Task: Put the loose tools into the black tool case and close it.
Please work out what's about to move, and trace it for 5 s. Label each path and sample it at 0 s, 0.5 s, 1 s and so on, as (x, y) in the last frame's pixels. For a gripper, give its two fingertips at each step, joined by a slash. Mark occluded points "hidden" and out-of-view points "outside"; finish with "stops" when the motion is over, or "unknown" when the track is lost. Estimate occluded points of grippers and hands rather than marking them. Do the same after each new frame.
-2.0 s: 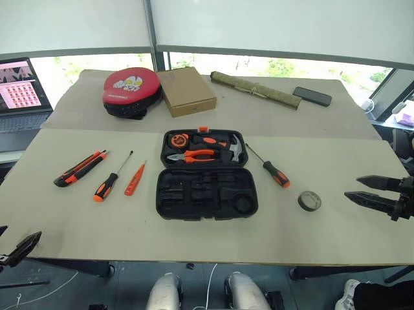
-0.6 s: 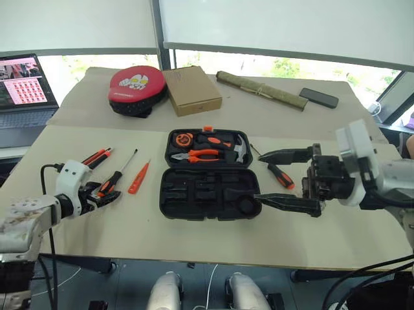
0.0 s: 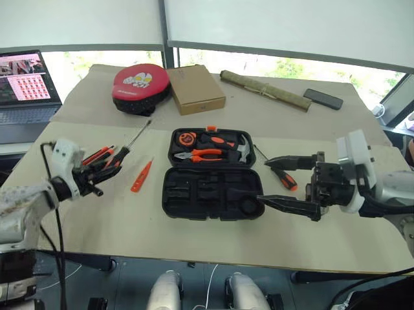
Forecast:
black and orange screwdriver: (124, 150) (193, 165) (200, 173) (200, 180) (201, 175) (202, 171) (202, 168) (201, 170) stops
left gripper: (111, 161)/(122, 167) (179, 160)/(182, 170) (188, 168)/(188, 177) (190, 173)/(188, 181) (192, 169)/(190, 177) (194, 165)/(192, 174) (196, 162)/(193, 172) (199, 164)/(196, 171) (202, 167)/(200, 169) (206, 171)/(203, 173) (206, 173)/(204, 175)
right gripper: (264, 163)/(256, 198) (280, 166)/(267, 194) (287, 166)/(271, 194) (285, 164)/(269, 192) (284, 164)/(268, 192) (284, 164)/(267, 191) (283, 164)/(266, 191) (282, 165)/(265, 192) (282, 166)/(264, 193) stops

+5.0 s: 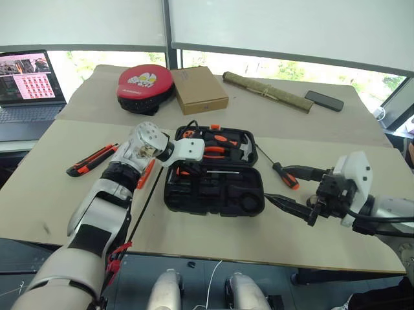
black and orange screwdriver: (281, 171) (280, 171) (281, 171) (281, 171) (274, 169) (275, 169) (265, 170) (235, 173) (224, 175) (223, 178) (220, 180)
left gripper: (206, 173)/(204, 175) (206, 170)/(203, 172) (207, 172)/(204, 174) (211, 144)/(207, 154) (193, 159)/(191, 191) (191, 155)/(193, 186) (184, 156)/(187, 187) (169, 163)/(173, 193) (166, 165)/(171, 195) (169, 164)/(174, 194) (171, 164)/(175, 194)
right gripper: (281, 169)/(264, 194) (281, 169)/(264, 195) (279, 169)/(261, 194) (314, 174)/(292, 193) (355, 185)/(330, 198) (297, 168)/(280, 178) (273, 170)/(264, 177) (246, 169)/(244, 180) (234, 169)/(234, 182) (232, 170)/(232, 186) (224, 169)/(224, 183)

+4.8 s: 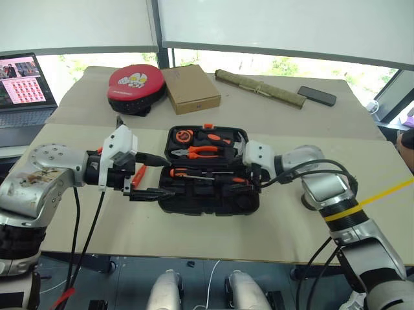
black and orange screwdriver: (220, 180) (221, 181) (223, 182) (224, 183) (225, 183) stops
orange voltage tester pen: (139, 176) (140, 176) (140, 176) (139, 176) (141, 175) (143, 174) (141, 175) (140, 175) (171, 153) (190, 187) (193, 186)
orange and black utility knife: (85, 163) (85, 163) (86, 163) (85, 163) (87, 163) (89, 162) hidden (87, 162) (92, 160) (88, 161) (89, 161)
left gripper: (171, 164)/(175, 194) (169, 164)/(174, 194) (170, 163)/(174, 193) (164, 163)/(171, 192) (141, 164)/(156, 183) (117, 165)/(141, 174) (142, 170)/(149, 173) (137, 172)/(145, 176) (165, 150)/(165, 160) (186, 182)/(184, 191) (189, 181)/(187, 189)
right gripper: (229, 168)/(229, 189) (217, 171)/(217, 175) (215, 176)/(216, 180) (212, 152)/(212, 156) (228, 156)/(226, 175) (245, 159)/(239, 195) (242, 168)/(234, 204) (245, 170)/(235, 207) (259, 187)/(250, 220) (260, 181)/(246, 213) (259, 172)/(243, 204)

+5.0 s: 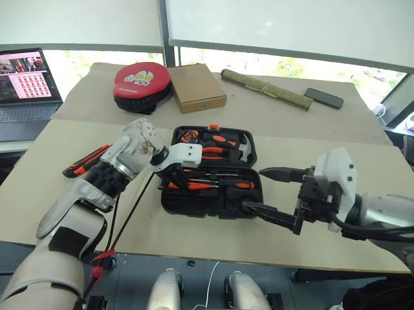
orange and black utility knife: (89, 161) (87, 162) (89, 161) (90, 160) (88, 161) (86, 163) (87, 163) (91, 160) (94, 161) (100, 162) (174, 171)
left gripper: (189, 181)/(187, 189) (185, 174)/(182, 190) (194, 182)/(190, 188) (197, 180)/(195, 183) (188, 180)/(186, 183) (176, 181)/(174, 183) (86, 187)/(98, 193) (60, 168)/(79, 181) (79, 152)/(93, 164) (99, 161)/(107, 167) (167, 166)/(168, 180)
right gripper: (259, 172)/(243, 204) (259, 177)/(242, 207) (262, 180)/(246, 209) (263, 180)/(247, 210) (260, 177)/(245, 207) (256, 172)/(242, 202) (236, 164)/(230, 197) (231, 168)/(227, 202) (241, 174)/(232, 208) (252, 178)/(240, 212) (259, 185)/(248, 217)

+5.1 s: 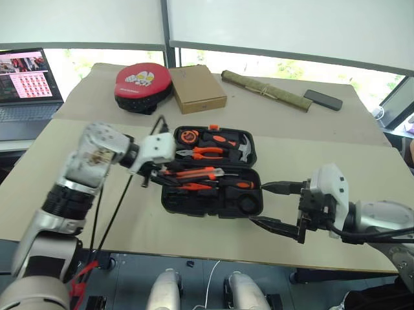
orange and black utility knife: (190, 175) (202, 198) (203, 202) (204, 203) (202, 203) stops
roll of black tape: hidden hidden hidden hidden hidden hidden hidden hidden (318, 206) (316, 204) (309, 203)
left gripper: (182, 169)/(180, 184) (194, 193)/(191, 205) (196, 194)/(196, 214) (201, 192)/(199, 199) (200, 195)/(197, 198) (196, 199)/(193, 202) (193, 184)/(191, 196) (190, 165)/(189, 188) (193, 152)/(191, 183) (208, 162)/(203, 196) (207, 165)/(202, 199)
right gripper: (261, 187)/(249, 218) (261, 185)/(246, 215) (262, 185)/(246, 213) (262, 187)/(247, 216) (261, 187)/(246, 217) (261, 187)/(246, 217) (283, 191)/(266, 218) (310, 196)/(290, 219) (341, 205)/(318, 221) (321, 200)/(303, 213) (305, 201)/(297, 205)

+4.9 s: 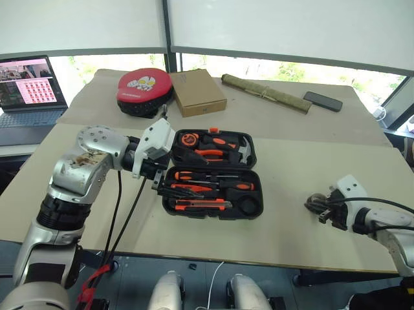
black tool case: (213, 175) (214, 175) (214, 175) (214, 175) (215, 178) (213, 190) (214, 202) (213, 202) (214, 198) (216, 190) (217, 186)
black and orange screwdriver: (199, 176) (200, 176) (200, 176) (200, 176) (200, 178) (198, 190) (198, 201) (197, 201) (199, 199) (201, 195) (202, 189)
black and orange screwdriver: (228, 185) (229, 185) (229, 185) (229, 185) (230, 187) (229, 200) (230, 213) (229, 213) (230, 210) (232, 206) (231, 200)
orange voltage tester pen: (193, 188) (194, 188) (194, 188) (193, 188) (194, 191) (191, 203) (190, 216) (190, 216) (191, 213) (194, 209) (194, 201)
orange and black utility knife: (200, 205) (201, 204) (201, 204) (200, 204) (200, 208) (198, 222) (198, 237) (197, 237) (199, 234) (201, 228) (199, 219)
roll of black tape: (317, 203) (276, 202) (251, 204) (250, 206) (250, 209) (251, 224) (255, 240) (253, 239) (254, 235) (257, 229) (254, 222)
left gripper: (208, 163)/(204, 196) (203, 173)/(197, 207) (199, 179)/(193, 214) (179, 170)/(179, 197) (153, 169)/(158, 178) (157, 189)/(158, 195) (160, 208)/(160, 212) (167, 175)/(166, 179) (171, 160)/(170, 164) (173, 157)/(172, 161) (171, 156)/(171, 160)
right gripper: (313, 200)/(305, 205) (272, 202)/(267, 208) (246, 200)/(242, 214) (259, 186)/(254, 201) (278, 180)/(275, 184) (271, 197)/(270, 201) (268, 212)/(268, 217) (262, 177)/(264, 181) (261, 163)/(262, 166) (263, 162)/(263, 166) (267, 166)/(265, 170)

